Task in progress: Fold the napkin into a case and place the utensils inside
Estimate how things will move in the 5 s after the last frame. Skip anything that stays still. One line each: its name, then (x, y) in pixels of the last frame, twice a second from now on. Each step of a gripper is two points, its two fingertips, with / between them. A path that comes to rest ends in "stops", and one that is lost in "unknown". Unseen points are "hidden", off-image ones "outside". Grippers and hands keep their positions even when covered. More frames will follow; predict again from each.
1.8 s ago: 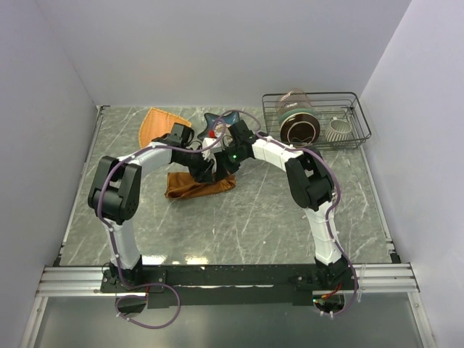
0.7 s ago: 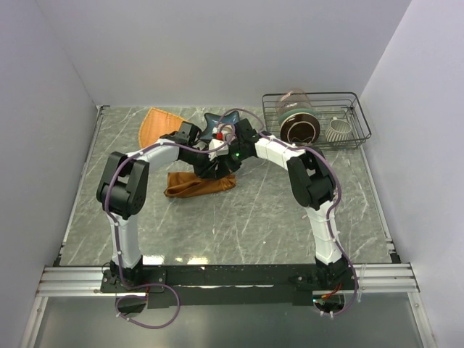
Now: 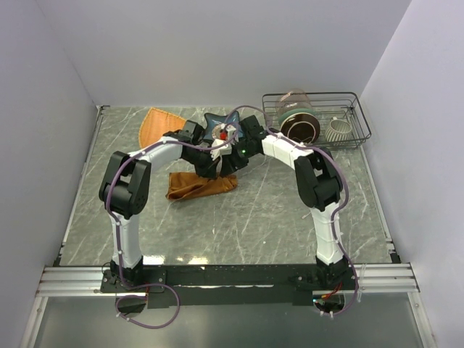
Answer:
brown cloth napkin: (199, 185) (196, 188) (196, 190) (195, 190) (194, 191) (194, 192) (194, 192) (194, 192) (195, 191) stops
robot's left gripper: (217, 179)/(217, 179) (215, 186)/(215, 186) (215, 187)/(215, 187) (213, 188)/(213, 188) (211, 191)/(211, 191) (211, 192)/(211, 192) (211, 192)/(211, 192) (211, 192)/(211, 192) (212, 185)/(212, 185) stops
robot's right gripper: (221, 176)/(227, 173) (226, 175)/(229, 174) (225, 177)/(227, 176) (225, 172)/(226, 171) (219, 177)/(220, 177) (216, 181)/(218, 179) (218, 185)/(221, 183) (219, 182)/(219, 182) stops

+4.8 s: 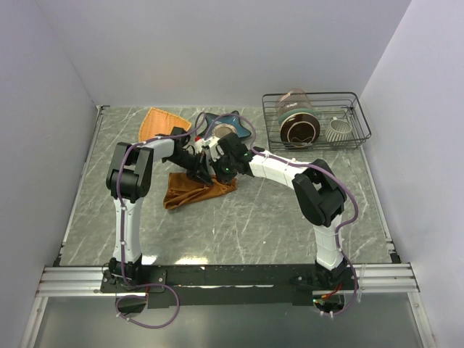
brown cloth napkin: (196, 189) (197, 187) (198, 186) (199, 185) (199, 186) (199, 186) (200, 185) (201, 184) (202, 183) (204, 177) (206, 174)
robot's left gripper: (213, 185)/(213, 185) (216, 180)/(216, 180) (216, 182)/(216, 182) (216, 180)/(216, 180) (202, 174)/(205, 170) (181, 169)/(187, 173) (195, 179)/(201, 190) (197, 185)/(199, 189) (198, 188)/(198, 188) (201, 174)/(201, 174) (202, 173)/(202, 173)

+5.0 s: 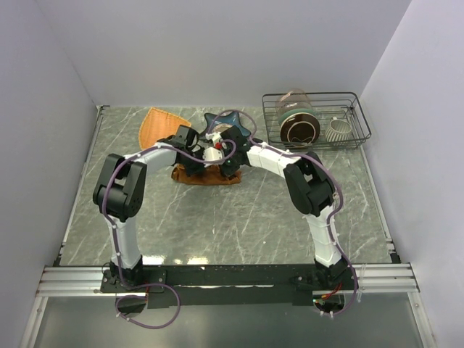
brown cloth napkin: (206, 175) (204, 188) (203, 199) (205, 195) stops
robot's left gripper: (202, 173)/(202, 173) (200, 189)/(200, 189) (203, 194)/(203, 194) (203, 192)/(203, 192) stops
robot's right gripper: (222, 175)/(222, 175) (217, 183)/(217, 183) (219, 194)/(219, 194) (222, 193)/(222, 193) (222, 191)/(222, 191) (224, 183)/(224, 183) (224, 178)/(229, 175) (226, 178)/(231, 173) (219, 184)/(224, 177) (219, 185)/(221, 181) (225, 177)/(225, 177)

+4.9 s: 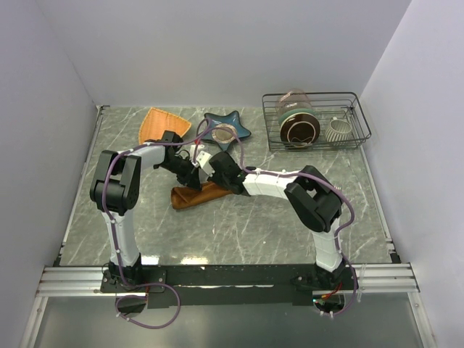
robot's left gripper: (201, 190)/(201, 190) (201, 190)/(201, 190) (201, 190)/(201, 190) (201, 190)/(201, 190) (200, 190)/(200, 190) (200, 191)/(200, 191) (200, 191)/(200, 191) (200, 190)/(200, 190) (200, 190)/(200, 190) (200, 190)/(200, 190) (192, 186)/(196, 187)
robot's right gripper: (225, 177)/(225, 177) (223, 176)/(225, 172) (224, 179)/(228, 173) (222, 179)/(226, 173) (224, 178)/(224, 177) (219, 173)/(223, 168) (226, 172)/(229, 170) (228, 181)/(228, 181) (221, 174)/(224, 173) (212, 187)/(214, 187) (213, 188)/(214, 188)

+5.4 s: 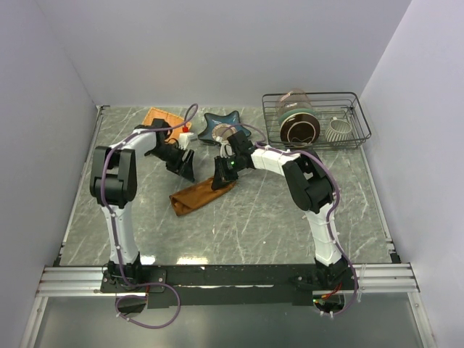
brown cloth napkin: (202, 195) (202, 195) (202, 194) (203, 188) (203, 180) (206, 182) (207, 184) (208, 181) stops
robot's left gripper: (188, 178)/(195, 181) (196, 185)/(200, 186) (199, 188)/(199, 188) (200, 182)/(200, 182) (202, 177)/(202, 177) (203, 180)/(203, 180) (205, 181)/(205, 181) (206, 180)/(206, 180) (206, 180)/(206, 180) (207, 180)/(207, 180) (208, 176)/(207, 179)
robot's right gripper: (213, 188)/(213, 188) (213, 187)/(214, 187) (212, 187)/(214, 187) (227, 160)/(237, 158) (222, 165)/(229, 157) (216, 170)/(221, 160) (219, 170)/(223, 164) (213, 173)/(217, 166) (212, 180)/(216, 174) (212, 183)/(216, 176) (214, 180)/(214, 180)

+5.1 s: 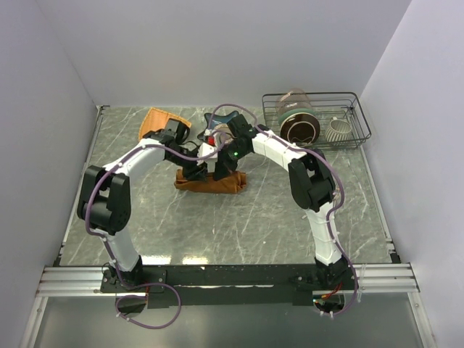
brown cloth napkin: (210, 181) (219, 171) (220, 176) (216, 188) (217, 190) (217, 190) (216, 191) (215, 191) (216, 190) (215, 190) (210, 193)
robot's left gripper: (207, 172)/(207, 180) (176, 140)/(183, 151) (159, 150)/(168, 155) (160, 154)/(169, 158) (170, 156)/(177, 157) (201, 170)/(202, 169) (203, 182)/(203, 181) (194, 172)/(198, 171) (184, 192)/(185, 192) (191, 183)/(192, 183) (189, 180)/(193, 181)
robot's right gripper: (215, 179)/(215, 179) (221, 167)/(221, 167) (223, 185)/(223, 185) (218, 202)/(219, 189) (208, 194)/(214, 173) (234, 190)/(237, 189) (233, 202)/(236, 202) (229, 197)/(238, 196) (241, 189)/(251, 184) (227, 211)/(236, 206) (230, 206)/(241, 200)

